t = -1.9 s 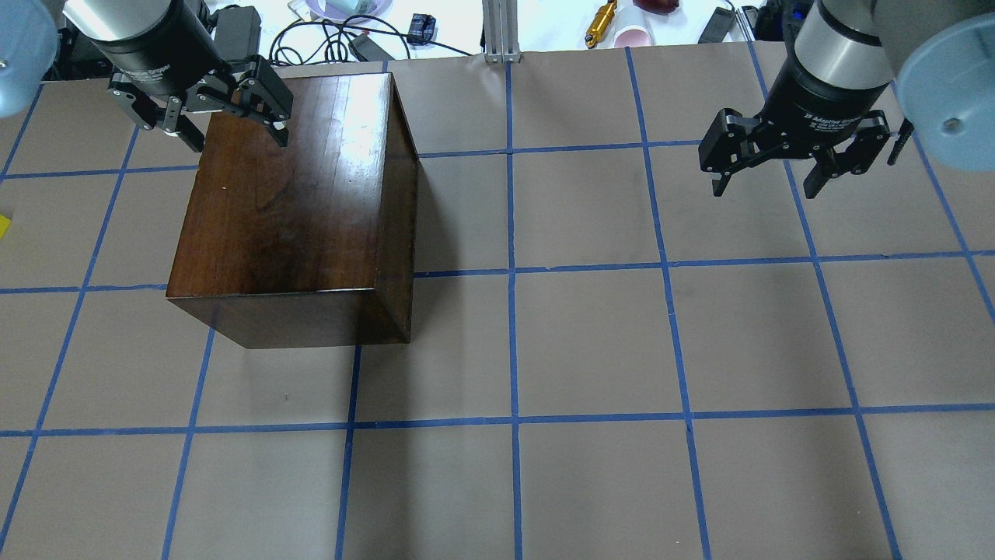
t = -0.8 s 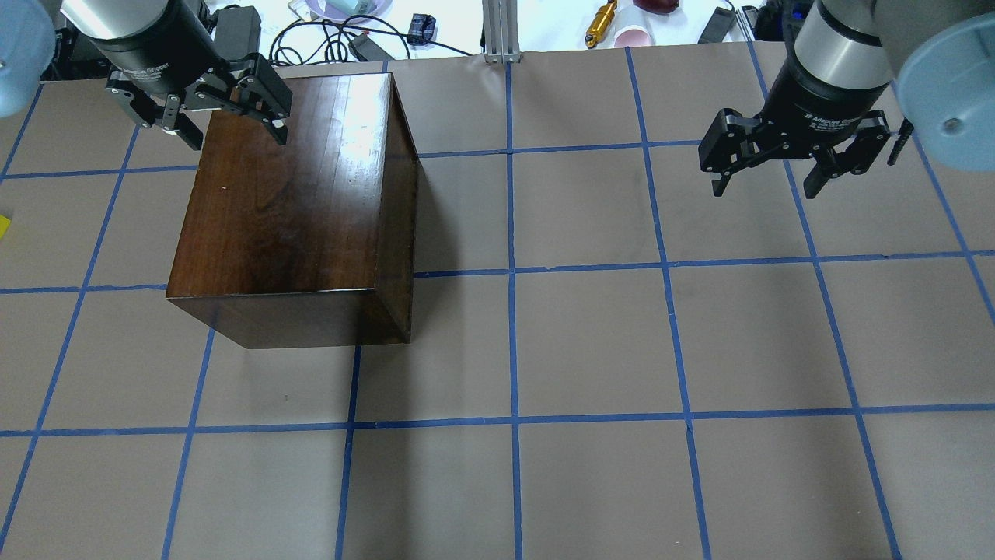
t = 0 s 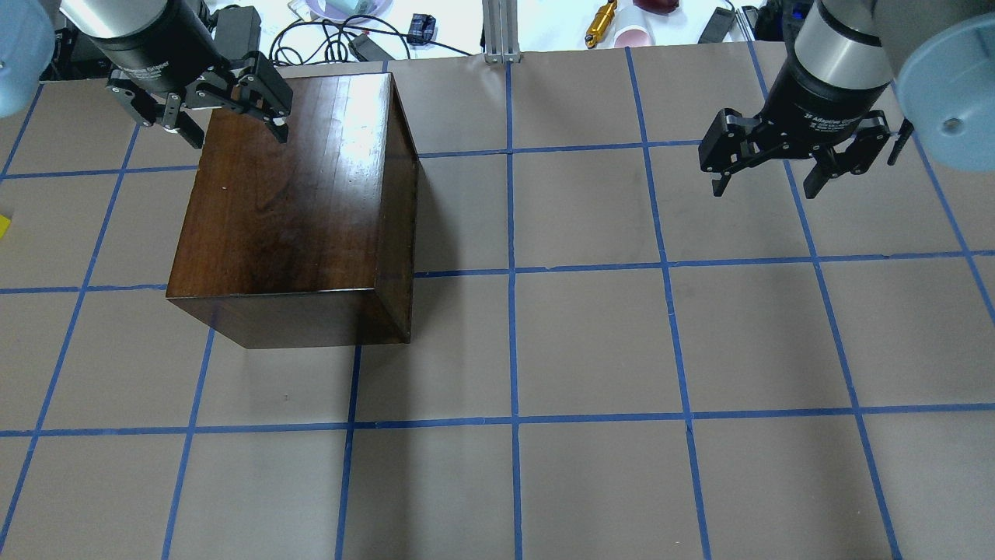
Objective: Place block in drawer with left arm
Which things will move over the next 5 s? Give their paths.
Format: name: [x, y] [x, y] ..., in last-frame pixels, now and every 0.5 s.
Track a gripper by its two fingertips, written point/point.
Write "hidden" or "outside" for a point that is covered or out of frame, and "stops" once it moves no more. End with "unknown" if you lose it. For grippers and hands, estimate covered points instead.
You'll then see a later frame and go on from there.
left gripper: [202, 146]/[286, 140] [194, 145]/[279, 139] [180, 143]/[266, 136] [122, 151]/[205, 143] [73, 161]/[151, 153] [75, 170]/[145, 166] [82, 184]/[142, 184] [104, 195]/[156, 189] [134, 206]/[182, 196] [150, 213]/[192, 200] [159, 219]/[196, 200]

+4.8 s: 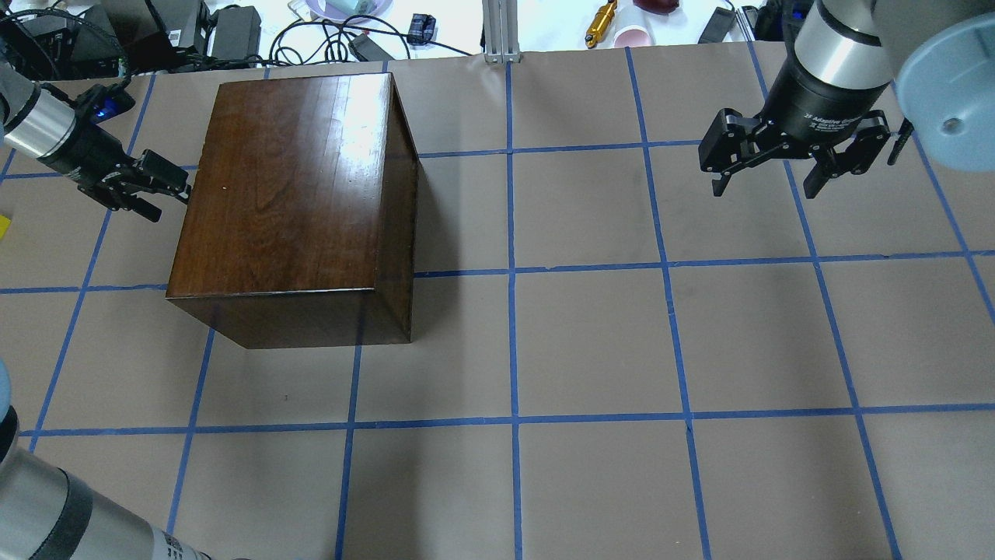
wooden drawer: hidden hidden hidden [264, 208] [251, 209] [237, 210] [222, 211] [213, 212] [202, 212] [192, 213] [183, 213]
left gripper: [157, 218]/[194, 201] [163, 221]/[198, 200] [170, 224]/[200, 199] [172, 219]/[197, 198] [156, 221]/[183, 198] [138, 222]/[168, 198] [120, 224]/[151, 200] [107, 226]/[140, 201] [93, 227]/[126, 206] [82, 230]/[113, 213] [67, 233]/[99, 219]

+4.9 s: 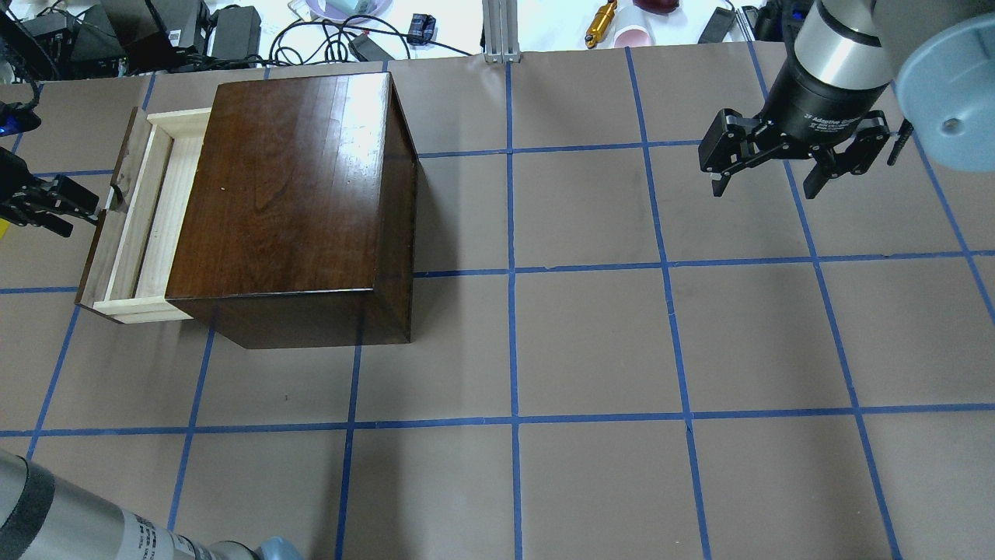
left gripper: [68, 233]/[99, 219] [51, 227]/[92, 216] [32, 217]/[81, 209] [11, 201]/[63, 194] [0, 189]/[38, 183] [0, 185]/[5, 179] outside outside outside outside outside

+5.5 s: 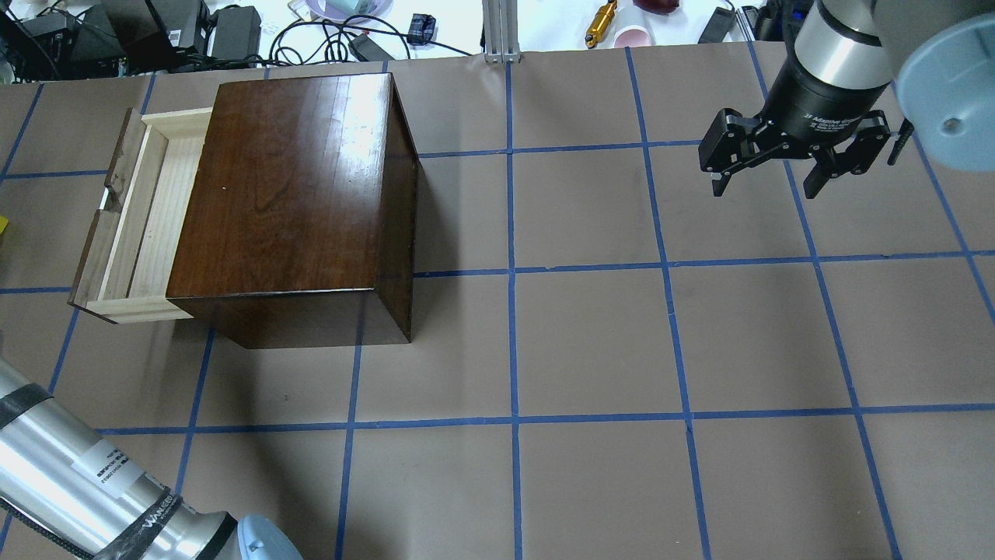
yellow block: [0, 226] hidden hidden hidden [6, 194] [42, 186] [101, 189] [138, 202] [165, 216] stops
left gripper: outside outside outside outside [0, 191]/[9, 190] [16, 180]/[58, 183] [69, 181]/[123, 186] [103, 193]/[153, 194] [122, 205]/[169, 202] [84, 193]/[144, 188] [46, 181]/[120, 174]

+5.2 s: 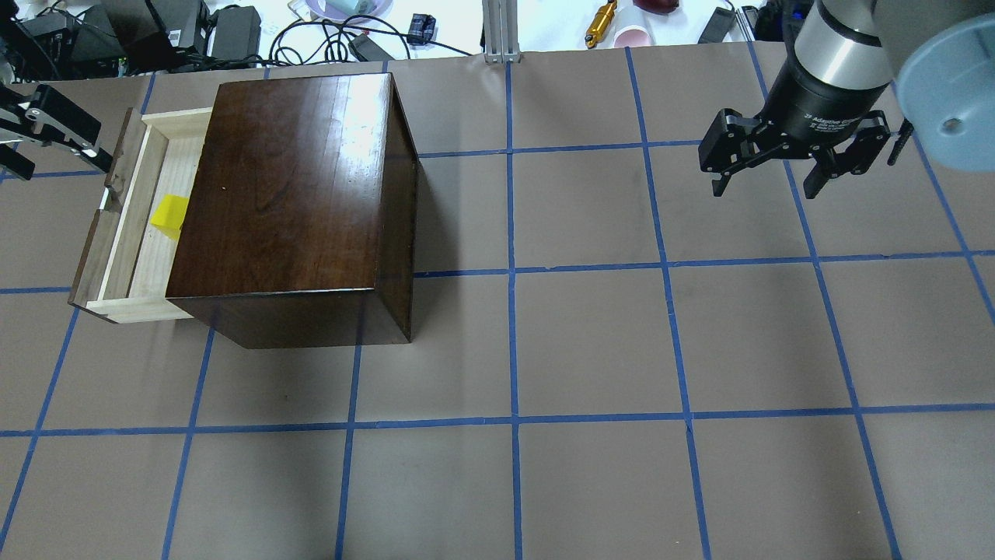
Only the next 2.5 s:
left gripper: [30, 176]/[109, 168] [58, 177]/[140, 169] [86, 178]/[172, 169] [155, 177]/[244, 168] [195, 175]/[285, 169] [199, 170]/[289, 166]

